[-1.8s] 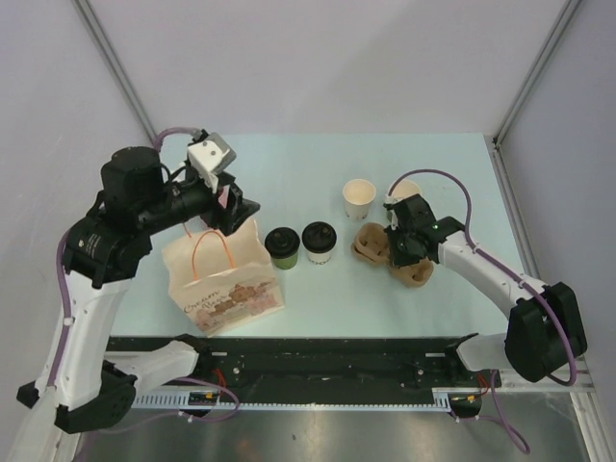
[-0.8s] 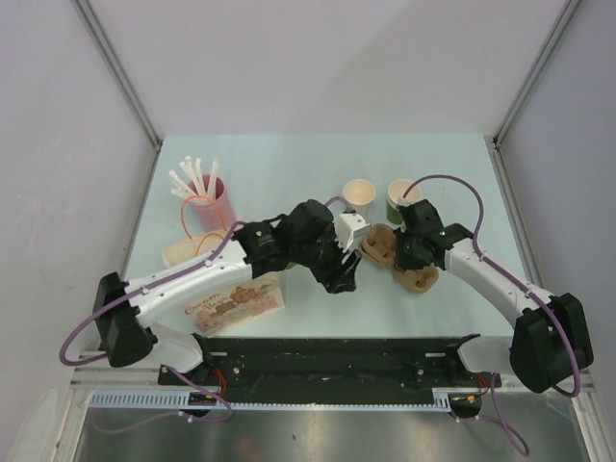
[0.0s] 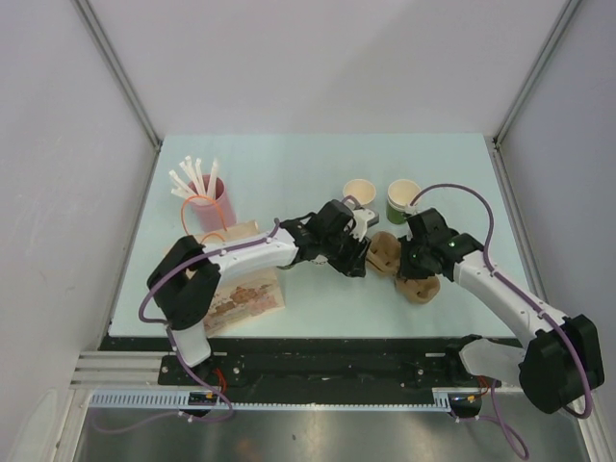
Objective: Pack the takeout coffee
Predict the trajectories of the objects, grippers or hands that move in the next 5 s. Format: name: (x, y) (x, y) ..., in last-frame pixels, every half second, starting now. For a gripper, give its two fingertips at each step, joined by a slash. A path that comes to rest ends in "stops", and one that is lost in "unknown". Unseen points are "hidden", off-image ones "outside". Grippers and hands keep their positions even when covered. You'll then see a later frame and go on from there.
brown pulp cup carrier: (403, 267) (404, 272) (404, 278) (404, 279) (403, 279) (403, 279) (406, 281) (408, 283) stops
brown pulp cup carrier: (403, 269) (404, 274) (404, 280) (404, 280) (403, 281) (403, 281) (406, 283) (408, 285) stops
robot's left gripper: (357, 268)/(364, 273) (364, 262)/(374, 270) (362, 259)/(371, 266) (350, 245)/(361, 252) (347, 246)/(358, 252) (348, 247)/(359, 253) (352, 249)/(362, 256) (363, 252)/(376, 262) (367, 253)/(377, 261) (361, 259)/(372, 268) (362, 259)/(374, 269)
robot's right gripper: (400, 275)/(400, 275) (401, 282)/(405, 282) (377, 269)/(389, 266) (367, 272)/(377, 266) (371, 269)/(373, 267) (371, 272)/(377, 269) (379, 263)/(380, 263) (386, 267)/(386, 267) stops

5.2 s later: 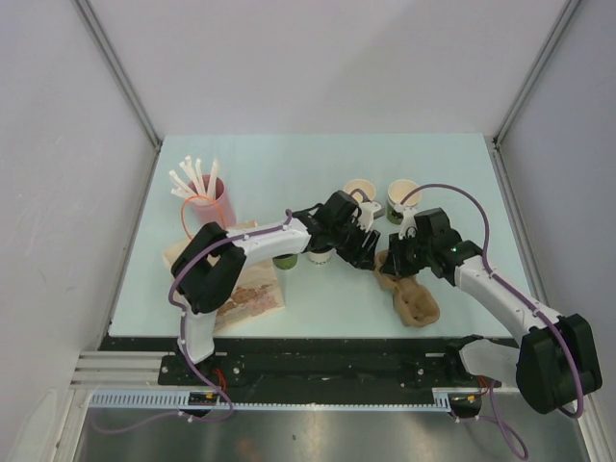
brown pulp cup carrier: (407, 287) (408, 288) (408, 288) (407, 285) (409, 283) (409, 283) (407, 281) (402, 278) (398, 276) (395, 275) (393, 269)
brown pulp cup carrier: (407, 289) (408, 290) (407, 290) (406, 287) (408, 285) (408, 284) (406, 283) (401, 281) (397, 279) stops
robot's left gripper: (363, 259)/(374, 268) (362, 259)/(373, 268) (363, 260)/(374, 269) (364, 263)/(377, 272) (367, 266)/(380, 276) (372, 268)/(380, 274) (380, 288)/(382, 306) (397, 314)/(390, 337) (401, 306)/(395, 327) (394, 305)/(390, 319) (392, 311)/(392, 311)
robot's right gripper: (382, 270)/(384, 269) (381, 271)/(388, 269) (386, 270)/(386, 270) (391, 263)/(391, 263) (395, 259)/(395, 259) (398, 257)/(398, 257) (395, 256)/(395, 256) (389, 256)/(389, 256) (388, 255)/(388, 255) stops

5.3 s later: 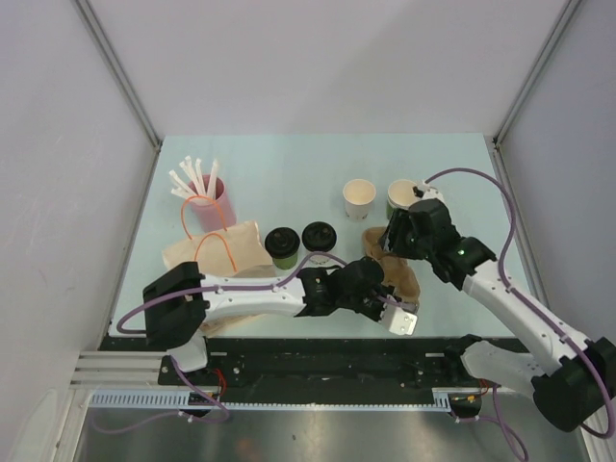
brown pulp cup carrier: (392, 266) (386, 247) (379, 248) (377, 263) (373, 265) (374, 261) (378, 258) (383, 246) (360, 227) (344, 229) (337, 228)
robot's left gripper: (392, 300)/(392, 300) (389, 285)/(389, 285) (383, 285)/(383, 285) (363, 303)/(363, 303) (360, 303)/(360, 303) (364, 299)/(364, 299) (367, 287)/(362, 297) (349, 216)/(351, 264) (180, 180)/(217, 211) (160, 226)/(190, 246) (159, 240)/(180, 257)
robot's right gripper: (380, 241)/(397, 244) (386, 240)/(404, 241) (385, 231)/(408, 208) (382, 262)/(393, 236) (375, 264)/(384, 241) (363, 277)/(368, 256) (369, 264)/(374, 253) (380, 247)/(390, 239) (356, 225)/(367, 220) (340, 229)/(350, 222) (335, 230)/(345, 222)

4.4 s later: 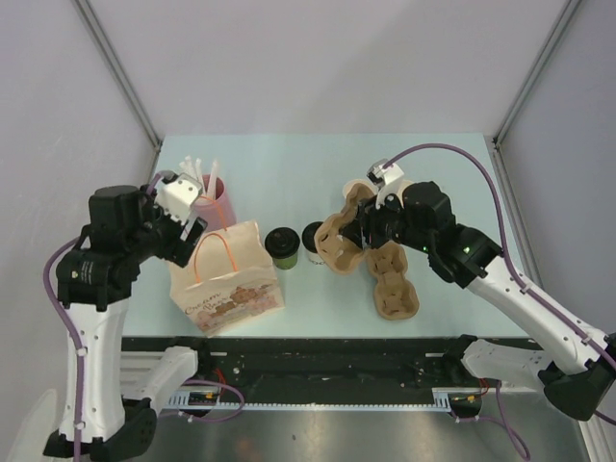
brown pulp cup carrier: (346, 229) (339, 229) (330, 228) (320, 202) (313, 173) (297, 167) (282, 181) (252, 191) (187, 215) (176, 215) (177, 217)
paper bag with orange handles: (223, 277) (221, 276) (218, 275) (206, 260) (194, 244) (192, 238) (199, 237) (200, 241) (200, 261) (199, 256) (198, 256)
robot's left gripper: (163, 219)/(195, 239) (160, 239)/(185, 257) (176, 258)/(176, 258) (158, 247)/(158, 247) (139, 219)/(139, 219) (145, 231)/(145, 231) (149, 230)/(149, 230) (144, 228)/(144, 228) (158, 252)/(158, 252) (151, 249)/(151, 249) (157, 254)/(157, 254)
robot's right gripper: (341, 229)/(352, 222) (336, 230)/(345, 223) (324, 229)/(334, 221) (294, 216)/(304, 208) (292, 168)/(303, 161) (292, 162)/(303, 156) (269, 183)/(280, 175) (282, 153)/(293, 149) (186, 209)/(199, 202) (175, 213)/(189, 207) (171, 220)/(183, 214)

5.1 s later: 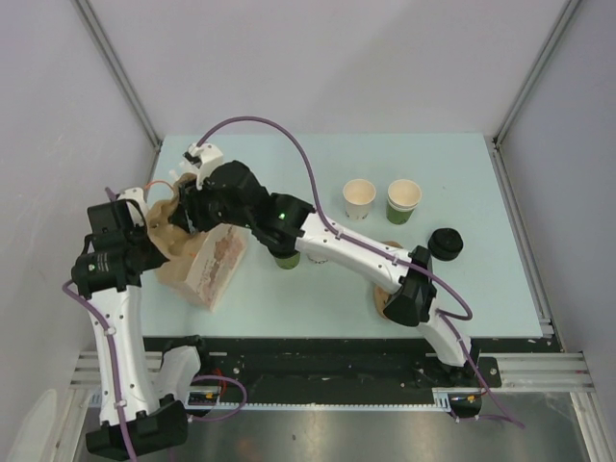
brown pulp cup carrier: (177, 218) (188, 229) (206, 237) (205, 239) (203, 234) (203, 227) (201, 221) (198, 217) (195, 212) (190, 217) (183, 230)
paper bag with orange handles: (198, 256) (201, 257) (187, 253) (187, 249) (198, 251) (210, 255) (220, 258) (219, 257) stops
robot's left gripper: (160, 254)/(160, 254) (168, 247)/(168, 247) (173, 236)/(173, 236) (180, 235)/(180, 235) (178, 230)/(178, 230) (199, 239)/(199, 239) (188, 241)/(188, 241) (189, 242)/(189, 242) (178, 246)/(190, 242) (126, 219)/(154, 212) (125, 231)/(148, 219)
robot's right gripper: (172, 222)/(183, 215) (183, 238)/(193, 229) (210, 240)/(221, 232) (205, 244)/(216, 237) (200, 233)/(211, 226) (200, 208)/(213, 201) (201, 213)/(212, 206) (187, 193)/(199, 186) (187, 216)/(197, 208) (181, 216)/(191, 208) (172, 234)/(181, 223)

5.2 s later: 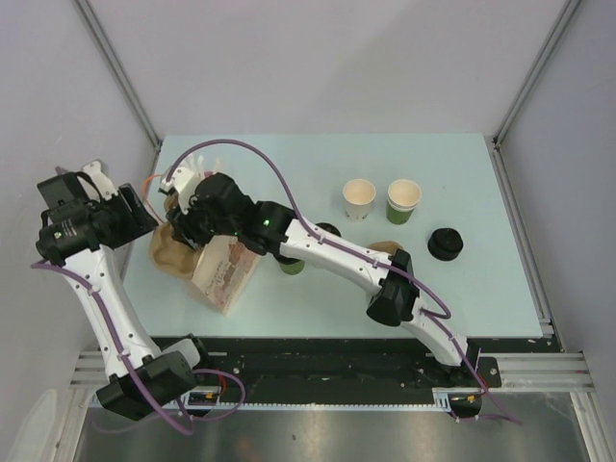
brown pulp cup carrier: (180, 236) (188, 237) (188, 239) (191, 247) (192, 249) (190, 248) (195, 236) (193, 232) (188, 231) (193, 240) (199, 254)
paper bag with orange handles: (216, 258) (219, 260) (218, 260) (212, 263) (209, 265) (209, 262) (205, 263) (204, 263) (204, 262) (210, 265) (212, 270)
robot's left gripper: (134, 233)/(155, 222) (151, 234)/(170, 227) (151, 204)/(173, 196) (162, 203)/(162, 203) (156, 212)/(156, 212) (157, 214)/(157, 214) (161, 216)/(161, 216) (161, 213)/(161, 213) stops
robot's right gripper: (176, 235)/(184, 224) (188, 241)/(196, 230) (186, 241)/(195, 230) (189, 243)/(198, 232) (192, 250)/(201, 238) (193, 245)/(204, 235) (200, 229)/(213, 222) (174, 220)/(187, 212) (178, 229)/(190, 222) (198, 237)/(210, 231) (200, 250)/(210, 240)

